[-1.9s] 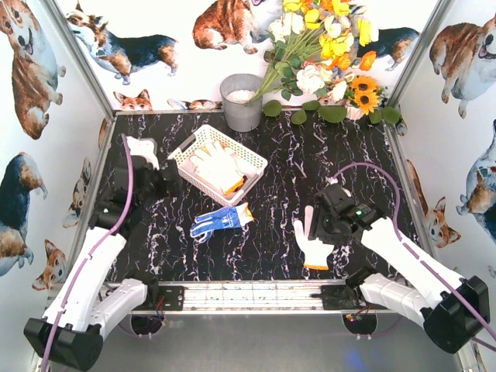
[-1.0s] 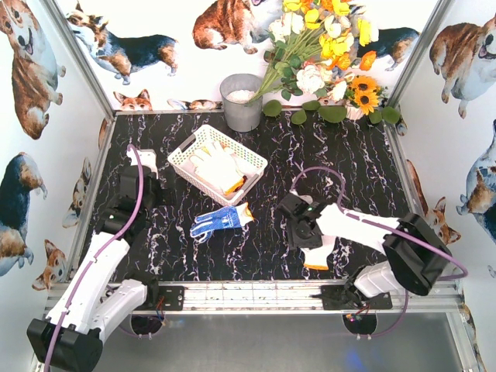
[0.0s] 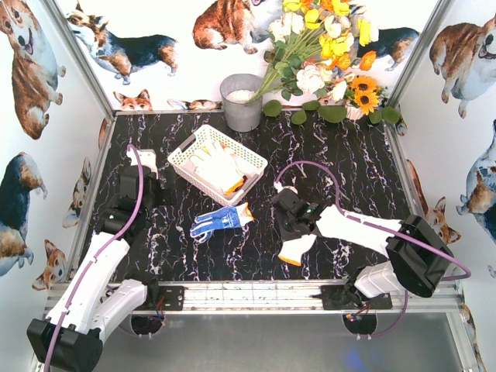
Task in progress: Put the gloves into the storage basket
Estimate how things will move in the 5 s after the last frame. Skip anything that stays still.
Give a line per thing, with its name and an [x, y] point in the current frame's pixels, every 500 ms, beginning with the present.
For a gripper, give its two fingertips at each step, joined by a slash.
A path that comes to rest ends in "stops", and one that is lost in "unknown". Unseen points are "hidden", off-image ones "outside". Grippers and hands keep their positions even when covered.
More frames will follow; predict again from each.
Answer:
white glove with orange cuff: [298, 237] [279, 239] [270, 240] stops
blue and white work glove: [222, 221] [222, 221] [222, 221] [222, 221] [219, 225] [216, 230] [229, 246] [232, 253] [231, 256] [232, 260] [234, 260]
robot's left gripper: [144, 191]/[172, 189] [144, 191]/[172, 189] [157, 195]/[183, 192] [196, 228]/[216, 226] [203, 228]/[209, 228] [209, 219]/[209, 219] [219, 241]/[219, 241] [225, 246]/[225, 246] [225, 249]/[225, 249] [224, 255]/[224, 255] [226, 253]/[226, 253]
robot's right gripper: [282, 237]/[282, 237] [260, 249]/[260, 249] [252, 247]/[263, 240] [271, 235]/[285, 231] [272, 239]/[286, 235] [258, 234]/[272, 230] [248, 242]/[259, 234] [240, 258]/[245, 246] [238, 258]/[240, 244] [238, 256]/[239, 238] [236, 259]/[234, 243]

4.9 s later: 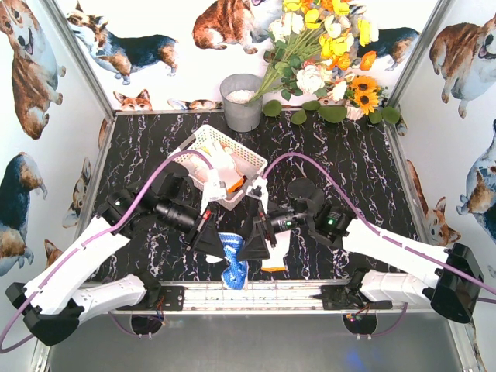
blue and white work glove: [233, 260] [239, 260] [248, 251] [262, 251] [265, 241] [271, 232] stops
robot's left gripper: [225, 255]/[225, 255] [225, 245]/[225, 245] [229, 240]/[229, 240] [228, 225]/[241, 232] [218, 214]/[236, 221] [213, 219]/[234, 223] [226, 230]/[244, 231] [240, 237]/[256, 237] [247, 243]/[260, 243] [252, 248]/[261, 247] [258, 253]/[267, 251]
robot's right gripper: [236, 258]/[235, 241] [238, 253]/[238, 253] [245, 248]/[245, 247] [266, 239]/[266, 239] [256, 233]/[257, 233] [275, 232]/[291, 234] [283, 235]/[297, 237] [279, 253]/[287, 256] [278, 258]/[284, 260] [277, 254]/[278, 254] [276, 249]/[276, 249]

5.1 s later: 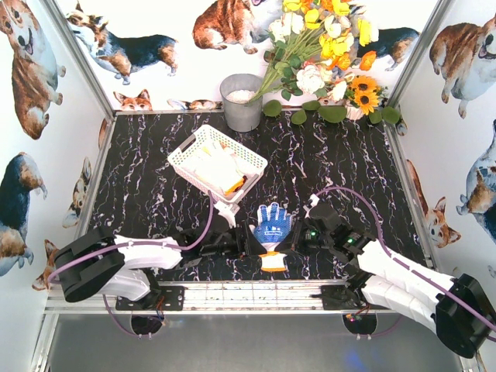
blue and white work glove: [272, 229] [272, 229] [272, 229] [271, 225] [271, 212] [265, 186] [269, 201] [273, 203] [275, 196] [277, 186] [280, 173]
robot's left gripper: [256, 254]/[266, 252] [261, 253]/[269, 250] [265, 251]/[265, 251] [263, 241]/[263, 241] [259, 208]/[259, 208] [260, 180]/[260, 180] [262, 206]/[262, 206] [261, 219]/[261, 219] [262, 203]/[262, 203] [269, 175]/[269, 175] [273, 165]/[273, 165]
robot's right gripper: [276, 249]/[276, 249] [276, 248]/[276, 248] [276, 248]/[276, 248] [275, 237]/[275, 238] [271, 202]/[271, 202] [269, 179]/[270, 179] [276, 202]/[276, 202] [274, 223]/[274, 223] [279, 201]/[279, 201] [286, 176]/[286, 176] [288, 168]/[288, 168]

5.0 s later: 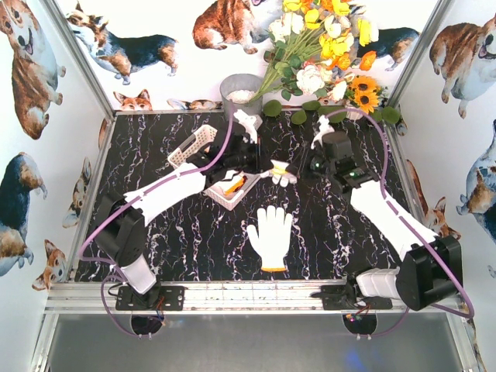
blue and white work glove: [280, 173] [274, 193] [270, 207] [271, 220] [272, 230] [273, 234] stops
robot's left gripper: [273, 166]/[273, 166] [264, 204]/[264, 204] [260, 223]/[260, 223] [260, 244]/[260, 244] [264, 256]/[264, 256] [265, 261]/[265, 261] [265, 265]/[265, 265] [257, 266]/[263, 267] [243, 247]/[258, 248] [249, 227]/[259, 225] [254, 230]/[260, 227]
robot's right gripper: [288, 168]/[288, 168] [283, 200]/[283, 200] [276, 221]/[276, 221] [278, 238]/[278, 238] [281, 247]/[282, 247] [285, 258]/[285, 258] [284, 261]/[285, 261] [282, 262]/[287, 263] [281, 243]/[294, 245] [273, 251]/[276, 252] [272, 257]/[275, 258]

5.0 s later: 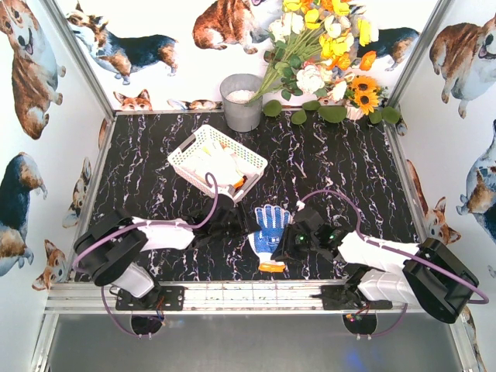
robot's left gripper: [254, 231]/[260, 228] [255, 232]/[258, 230] [262, 229]/[263, 229] [255, 228]/[256, 228] [242, 232]/[248, 229] [254, 228]/[261, 228] [264, 241]/[266, 241] [263, 243]/[265, 243] [261, 236]/[267, 236] [271, 240]/[274, 240] [268, 248]/[270, 248]
robot's right gripper: [272, 257]/[275, 258] [271, 256]/[275, 258] [270, 256]/[275, 258] [271, 256]/[276, 258] [270, 256]/[277, 258] [278, 249]/[285, 251] [282, 263]/[285, 263] [279, 265]/[281, 265] [280, 252]/[286, 253] [285, 242]/[293, 243] [282, 248]/[286, 250]

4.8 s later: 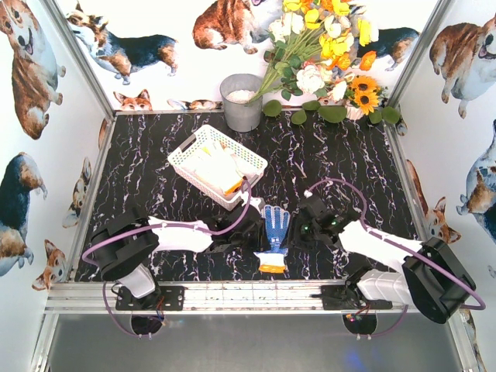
blue and white work glove: [273, 238] [273, 238] [273, 238] [273, 239] [272, 239] [272, 239] [269, 238] [266, 238] stops
robot's left gripper: [268, 248]/[270, 248] [268, 244]/[271, 244] [269, 249]/[271, 250] [269, 250]/[271, 251] [268, 251]/[269, 251] [261, 252]/[263, 252] [251, 243]/[265, 257] [257, 251]/[269, 273] [261, 253]/[267, 266] [262, 259]/[262, 259] [264, 254]/[264, 254]
robot's right gripper: [281, 246]/[288, 248] [279, 249]/[286, 252] [272, 257]/[281, 261] [272, 260]/[278, 264] [272, 262]/[276, 265] [273, 263]/[274, 263] [272, 260]/[273, 260] [266, 255]/[266, 255] [264, 253]/[264, 253] [263, 246]/[269, 256] [267, 242]/[276, 255]

